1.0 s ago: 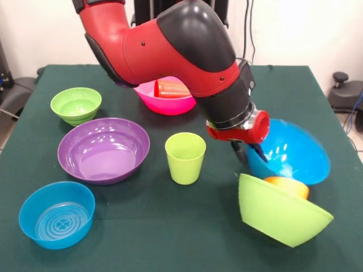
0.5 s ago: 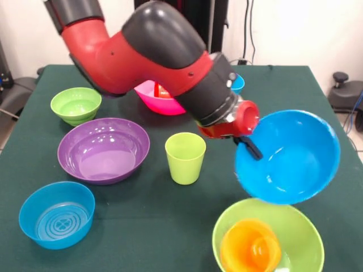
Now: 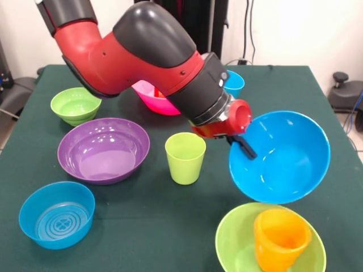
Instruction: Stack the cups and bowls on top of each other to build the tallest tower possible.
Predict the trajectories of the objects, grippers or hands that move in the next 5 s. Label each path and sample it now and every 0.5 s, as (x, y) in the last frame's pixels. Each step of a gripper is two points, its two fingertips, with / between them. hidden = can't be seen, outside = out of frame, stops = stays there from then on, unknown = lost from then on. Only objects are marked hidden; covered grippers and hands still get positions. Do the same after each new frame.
large blue bowl: (280, 157) (297, 147) (312, 126) (328, 120) (333, 134) (328, 148) (326, 160) (319, 178) (313, 193) (309, 197) (306, 197)
gripper: (251, 159)/(251, 159) (264, 151)/(264, 151) (273, 134)/(273, 134) (287, 126)/(287, 126) (292, 141)/(292, 141) (283, 159)/(283, 159) (279, 170)/(279, 170) (271, 186)/(271, 186) (263, 202)/(263, 202) (258, 205)/(258, 205) (255, 205)/(255, 205)

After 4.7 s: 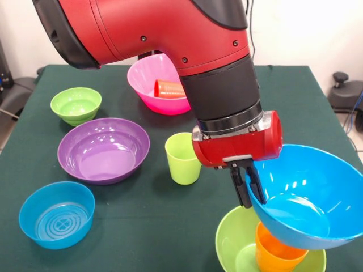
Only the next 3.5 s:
large blue bowl: (308, 197) (305, 198) (301, 210) (298, 220) stops
gripper: (257, 205)/(257, 205) (254, 206)/(254, 206) (263, 205)/(242, 206) (266, 204)/(235, 206) (265, 204)/(234, 206) (265, 203)/(234, 205) (269, 205)/(238, 207) (273, 202)/(240, 205)

